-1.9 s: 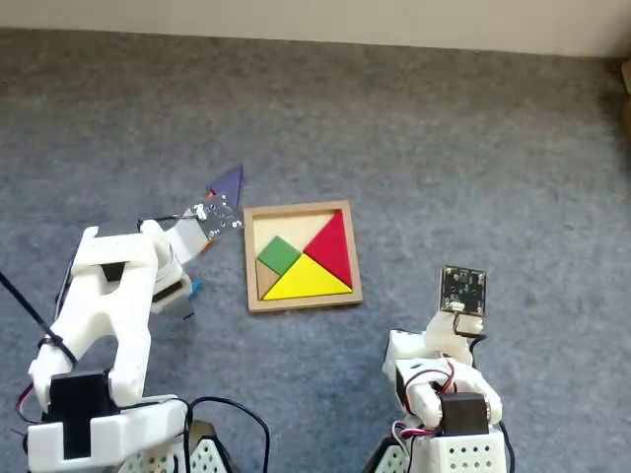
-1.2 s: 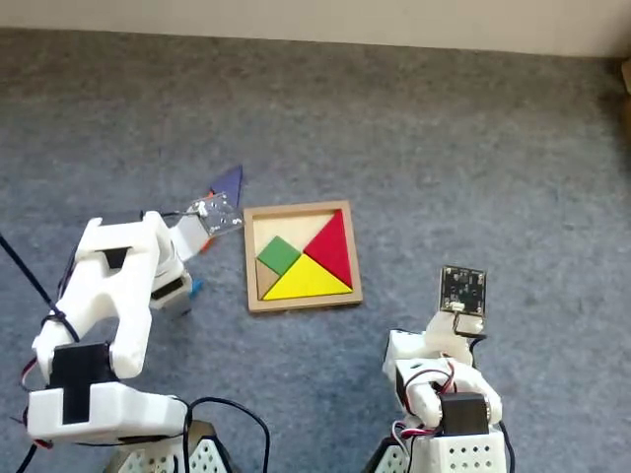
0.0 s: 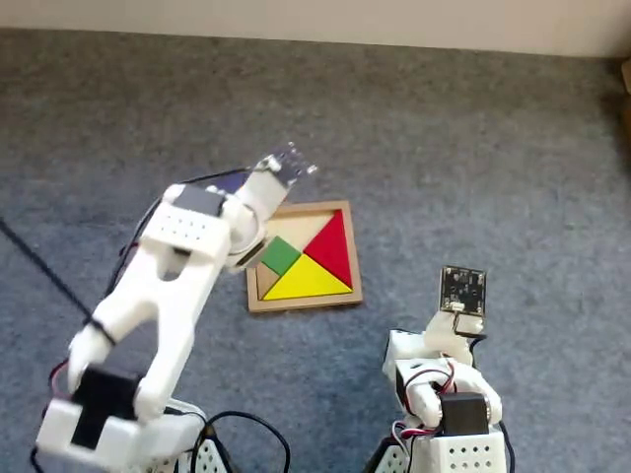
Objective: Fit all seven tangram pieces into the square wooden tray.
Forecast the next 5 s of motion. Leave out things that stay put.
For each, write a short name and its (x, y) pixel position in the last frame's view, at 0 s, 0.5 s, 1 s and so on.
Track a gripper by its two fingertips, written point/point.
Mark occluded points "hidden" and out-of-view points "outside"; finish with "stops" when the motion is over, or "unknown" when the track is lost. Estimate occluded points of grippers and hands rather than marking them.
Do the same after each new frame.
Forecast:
left gripper: (241, 239)/(252, 255) (282, 223)/(293, 239) (289, 219)/(309, 246) (283, 215)/(305, 238) (276, 211)/(297, 224) (277, 211)/(297, 223) (285, 217)/(303, 231) (287, 220)/(307, 241) (285, 223)/(311, 247) (187, 204)/(228, 204) (181, 214)/(220, 218)

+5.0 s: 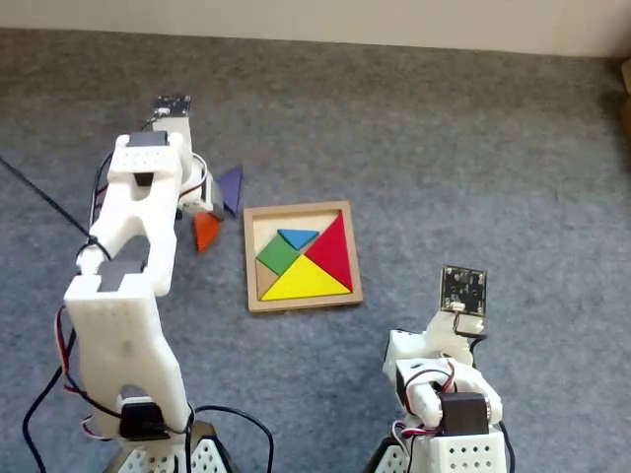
orange parallelogram: (206, 223) (204, 226) (203, 229) (201, 232) (203, 232) (206, 233) (209, 231) (211, 226) hidden hidden (311, 214)
left gripper: (181, 214)/(220, 218) (185, 216)/(223, 223) (189, 217)/(226, 228) (190, 220)/(226, 233) (176, 224)/(210, 236) (188, 227)/(218, 241) (198, 229)/(224, 243) (210, 227)/(228, 239) (253, 218)/(267, 235) (297, 210)/(306, 231) (297, 209)/(309, 235)

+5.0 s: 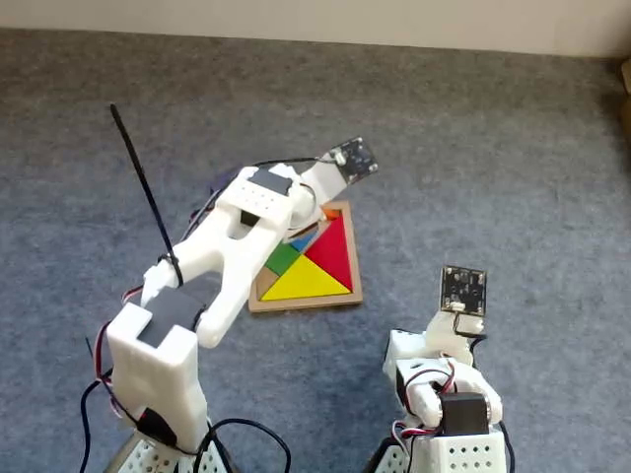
left gripper: (297, 209)/(309, 235) (293, 204)/(306, 221) (291, 211)/(304, 229) (290, 219)/(303, 236) (288, 222)/(300, 239) (290, 222)/(302, 239) (270, 218)/(284, 234) (300, 227)/(313, 242) (233, 192)/(258, 201) (223, 182)/(265, 188) (216, 183)/(255, 187)

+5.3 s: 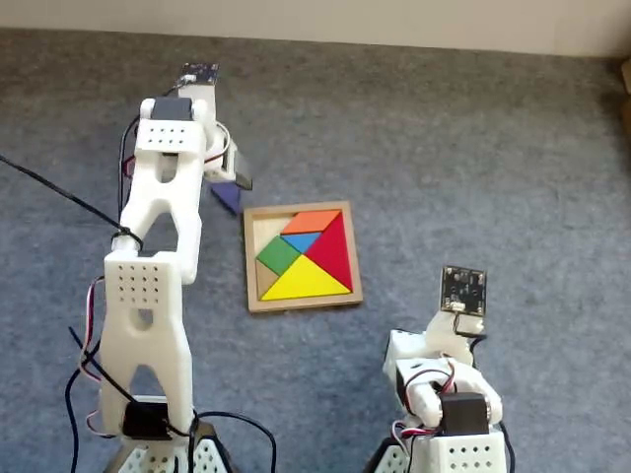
purple triangle: (230, 189) (230, 191) (236, 195) (240, 198) (245, 200) (250, 202) (256, 204) (265, 204) (269, 213) (269, 221) (270, 224)
left gripper: (211, 184)/(249, 186) (216, 190)/(256, 195) (223, 191)/(256, 199) (227, 191)/(253, 199) (233, 192)/(258, 200) (240, 193)/(263, 201) (243, 191)/(262, 197) (253, 198)/(269, 205) (258, 210)/(272, 217) (261, 219)/(275, 226) (265, 223)/(278, 231)

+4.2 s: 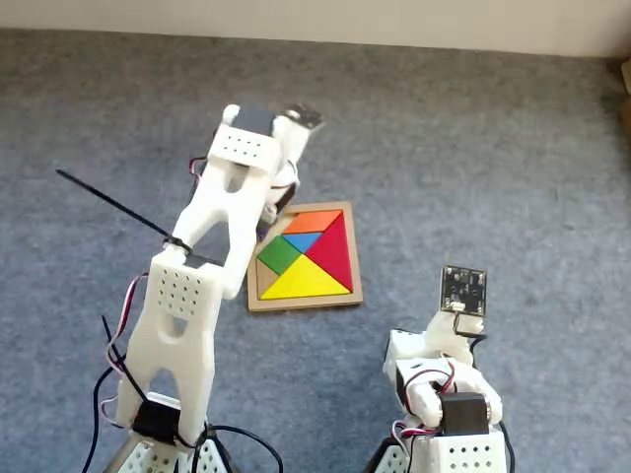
left gripper: (258, 216)/(272, 223) (263, 220)/(276, 228) (267, 225)/(280, 233) (271, 230)/(284, 237) (264, 226)/(277, 234) (246, 228)/(258, 236) (229, 228)/(242, 235) (189, 262)/(202, 267) (149, 296)/(163, 299) (154, 326)/(168, 329) (155, 336)/(169, 339)

